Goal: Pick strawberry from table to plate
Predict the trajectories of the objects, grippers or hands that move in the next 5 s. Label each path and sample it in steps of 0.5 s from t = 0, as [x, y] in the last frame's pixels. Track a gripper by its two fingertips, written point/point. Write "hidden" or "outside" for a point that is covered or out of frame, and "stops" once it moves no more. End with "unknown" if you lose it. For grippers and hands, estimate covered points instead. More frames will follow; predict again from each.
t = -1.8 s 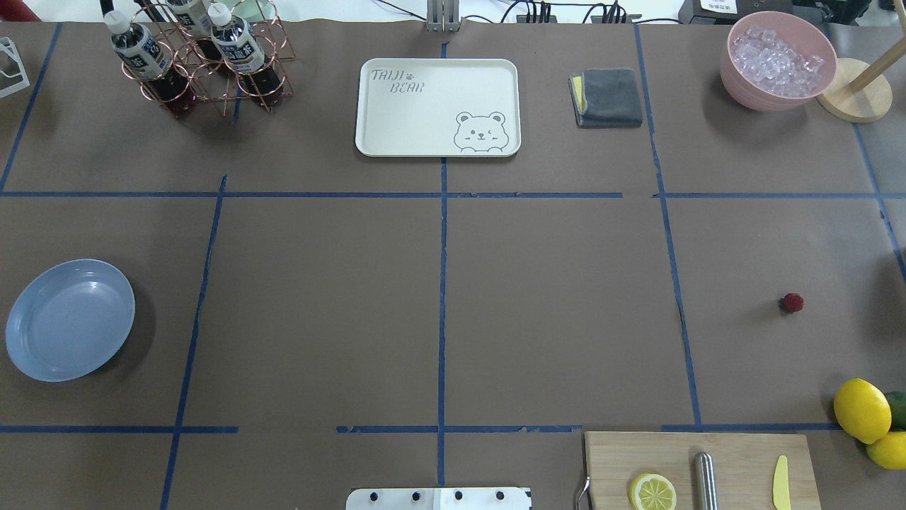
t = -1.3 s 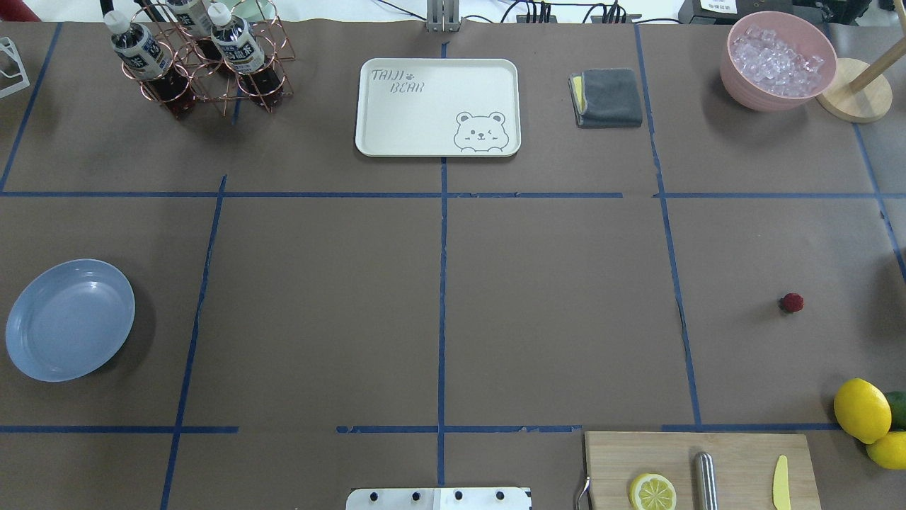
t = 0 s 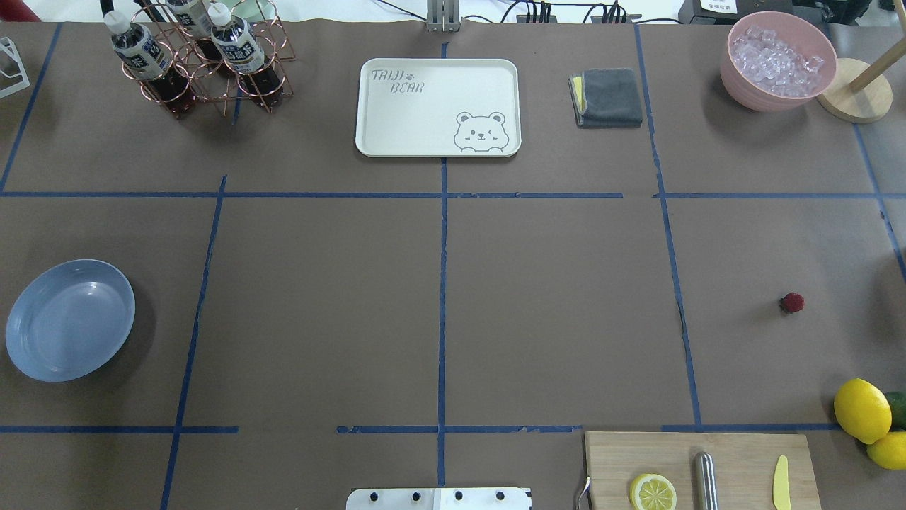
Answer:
blue plate: [71, 320] [71, 320] [71, 320] [71, 320] [71, 320] [71, 320] [72, 316] [85, 284] [98, 251] [118, 219] [243, 186]
robot's left gripper: outside outside outside/[11, 299] outside/[22, 302] outside/[30, 303] [4, 310]/[34, 307] [11, 311]/[38, 309] [31, 308]/[36, 307] [24, 305]/[27, 305] [51, 233]/[53, 232] [219, 216]/[221, 214]

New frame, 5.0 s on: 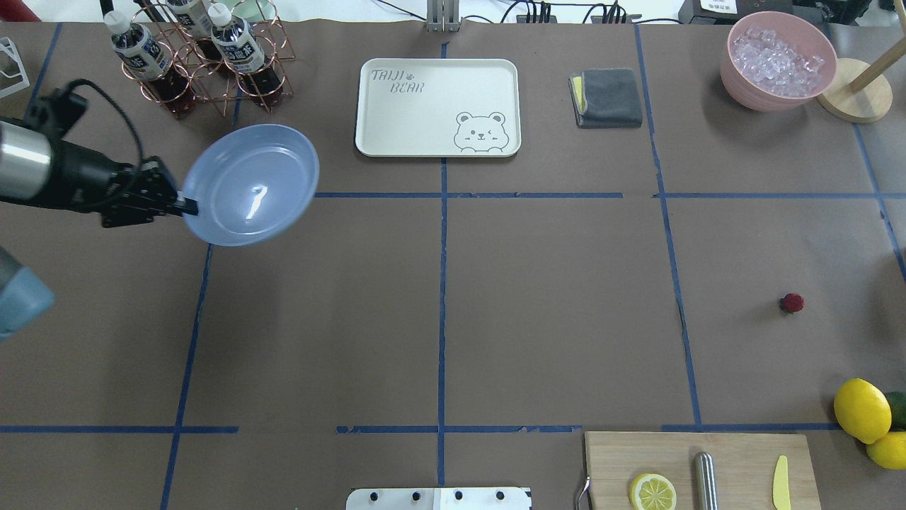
blue plate: [251, 184] [346, 236] [437, 286] [436, 291] stops
red strawberry: [791, 303] [791, 303] [791, 303] [791, 303] [791, 303] [791, 303] [791, 303] [791, 303] [790, 302] [776, 288] [717, 252]
robot's left gripper: [229, 219]/[230, 217] [360, 269]/[362, 267] [379, 310]/[382, 308] [364, 315]/[387, 303] [303, 263]/[355, 243] [275, 225]/[329, 204] [274, 224]/[328, 203] [273, 224]/[327, 203] [272, 225]/[327, 203] [270, 225]/[325, 204] [234, 205]/[292, 191]
robot's right gripper: outside outside outside [886, 199]/outside [815, 236]/[868, 240] [792, 273]/[840, 271] [772, 291]/[820, 286] [768, 300]/[811, 295] [774, 299]/[792, 296] [766, 287]/[782, 285] [687, 235]/[705, 235]

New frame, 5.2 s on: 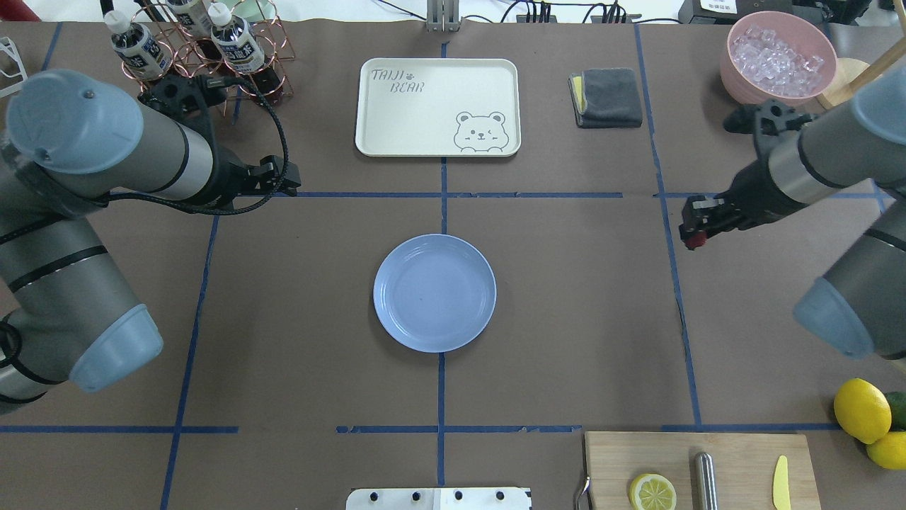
red strawberry: [694, 238] [579, 261] [464, 284] [434, 291] stops
robot's left gripper: [216, 195]/[274, 185] [131, 170]/[192, 176] [60, 147]/[124, 161] [55, 145]/[119, 160] [55, 145]/[119, 160] [50, 145]/[114, 159] outside/[45, 152] outside outside outside outside
robot's right gripper: [635, 231]/[654, 231] [502, 248]/[522, 248] [433, 277]/[452, 275] [421, 289]/[439, 287] [417, 288]/[440, 286] [403, 272]/[457, 268] [503, 226]/[564, 213] [696, 180]/[755, 161] [895, 184]/outside outside outside

